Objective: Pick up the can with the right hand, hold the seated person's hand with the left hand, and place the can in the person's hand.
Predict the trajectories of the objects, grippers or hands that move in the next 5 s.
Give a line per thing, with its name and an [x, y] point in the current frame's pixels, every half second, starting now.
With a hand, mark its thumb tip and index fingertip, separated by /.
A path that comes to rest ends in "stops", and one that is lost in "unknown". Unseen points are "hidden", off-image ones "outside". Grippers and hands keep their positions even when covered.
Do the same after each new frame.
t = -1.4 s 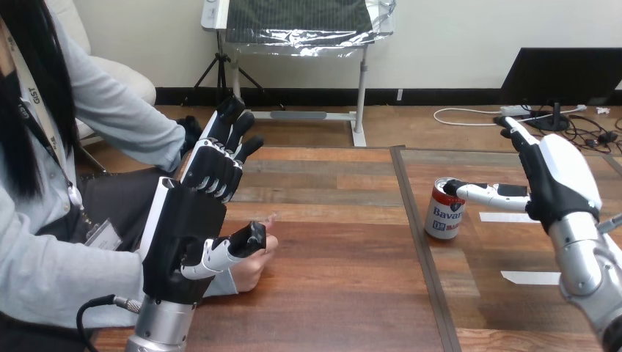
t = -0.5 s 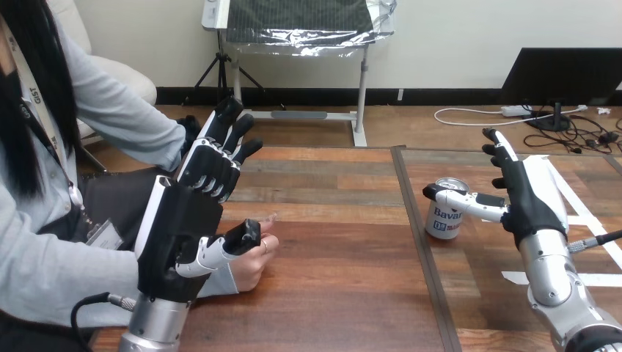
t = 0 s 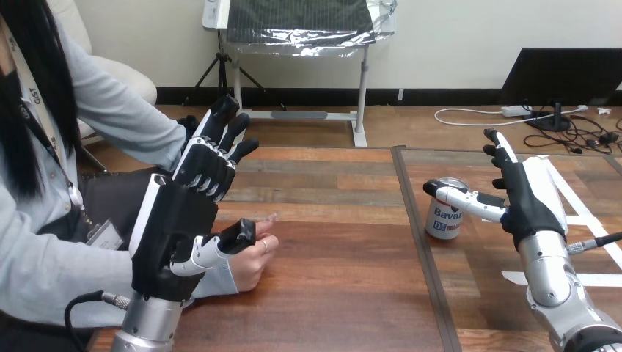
left robot hand: [250, 227]/[230, 96] [247, 228]/[228, 99] [245, 230]/[226, 101] [242, 231]/[224, 103] [240, 233]/[221, 102] [237, 237]/[218, 103] [231, 242]/[212, 108] [226, 245]/[208, 113] [224, 249]/[207, 116] stops
right robot hand: [425, 187]/[485, 132] [422, 189]/[482, 136] [419, 192]/[478, 139] [417, 194]/[476, 142] [412, 196]/[471, 147] [406, 200]/[461, 152] [402, 203]/[454, 156] [399, 204]/[451, 159] stops

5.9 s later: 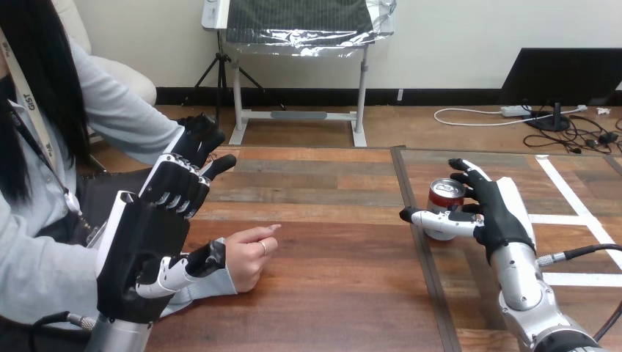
red and white drink can: [445, 210] [447, 214] [450, 220] [452, 224] [455, 233] [457, 238] [458, 240] stops
left robot hand: [220, 249]/[207, 117] [218, 249]/[205, 118] [219, 250]/[207, 117] [218, 250]/[206, 116] [212, 252]/[203, 114] [209, 254]/[199, 114] stops
right robot hand: [400, 214]/[449, 161] [400, 219]/[443, 166] [404, 222]/[442, 171] [407, 223]/[442, 177] [407, 227]/[437, 190] [406, 228]/[434, 198] [408, 224]/[434, 200] [408, 219]/[435, 197] [407, 213]/[434, 193] [407, 208]/[434, 189] [409, 204]/[437, 185]

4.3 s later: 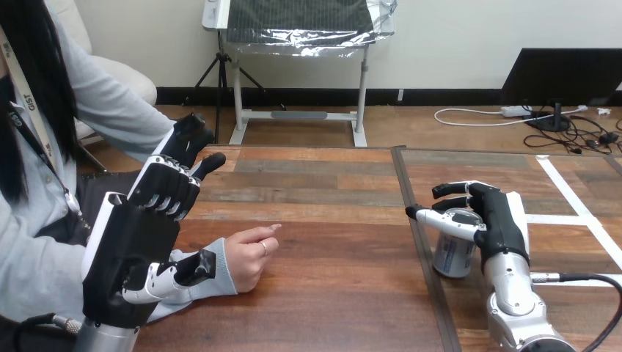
right robot hand: [406, 210]/[433, 191] [408, 206]/[436, 186] [410, 201]/[438, 182] [411, 198]/[440, 178] [406, 201]/[440, 172] [399, 205]/[441, 168] [402, 206]/[450, 173] [406, 209]/[457, 182] [409, 213]/[461, 188] [411, 213]/[463, 189] [414, 216]/[463, 191]

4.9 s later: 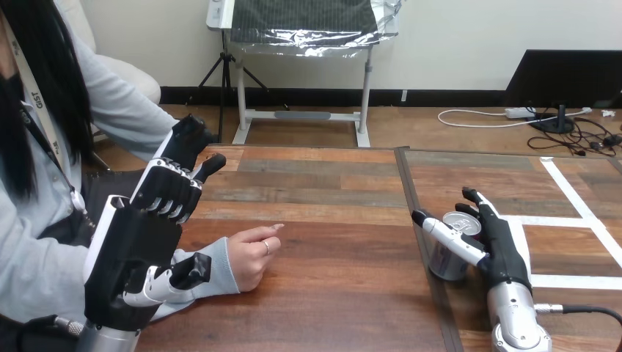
left robot hand: [205, 260]/[196, 118] [205, 260]/[196, 117] [204, 260]/[196, 117] [204, 259]/[195, 116] [203, 258]/[195, 115] [202, 256]/[195, 113] [202, 253]/[195, 110] [205, 252]/[195, 110] [209, 249]/[195, 109] [234, 252]/[214, 118] [257, 257]/[233, 133]
right robot hand: [413, 215]/[464, 191] [416, 220]/[463, 194] [419, 226]/[461, 198] [422, 230]/[460, 202] [427, 227]/[459, 208] [431, 225]/[458, 211] [431, 225]/[460, 213] [431, 225]/[460, 213] [431, 226]/[460, 212] [427, 227]/[455, 211] [420, 228]/[446, 209]

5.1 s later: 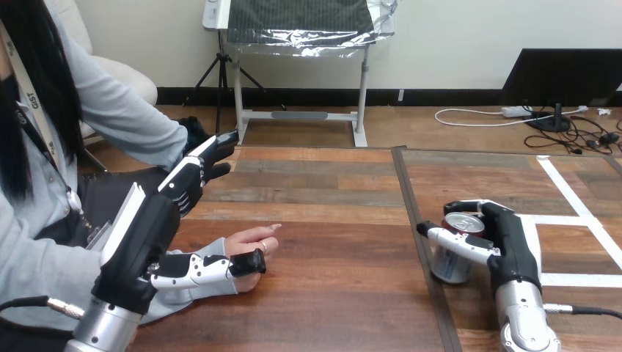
left robot hand: [261, 259]/[237, 136] [261, 257]/[237, 138] [261, 255]/[238, 141] [260, 253]/[238, 143] [256, 251]/[233, 139] [251, 248]/[228, 135] [247, 246]/[224, 130] [247, 249]/[227, 132] [249, 255]/[231, 137] [248, 259]/[231, 141] [247, 261]/[232, 142]
right robot hand: [418, 228]/[444, 208] [419, 219]/[444, 199] [420, 211]/[445, 191] [421, 203]/[445, 182] [417, 207]/[443, 183] [414, 212]/[442, 185] [410, 216]/[440, 187] [406, 218]/[447, 174] [407, 219]/[460, 171] [412, 218]/[469, 172] [415, 216]/[470, 172]

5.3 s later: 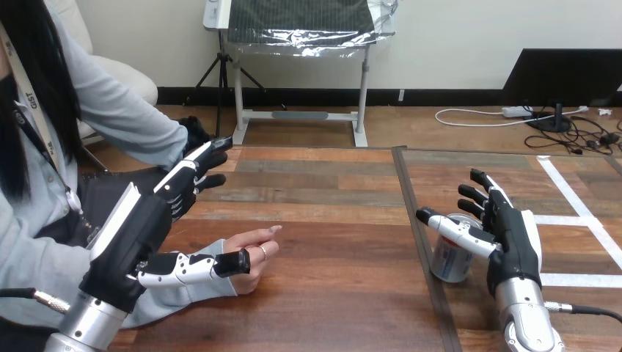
right robot hand: [417, 213]/[471, 173] [425, 218]/[475, 184] [429, 233]/[479, 201] [428, 235]/[479, 202] [429, 238]/[480, 203] [430, 242]/[478, 206] [435, 242]/[480, 212] [441, 242]/[482, 218] stops

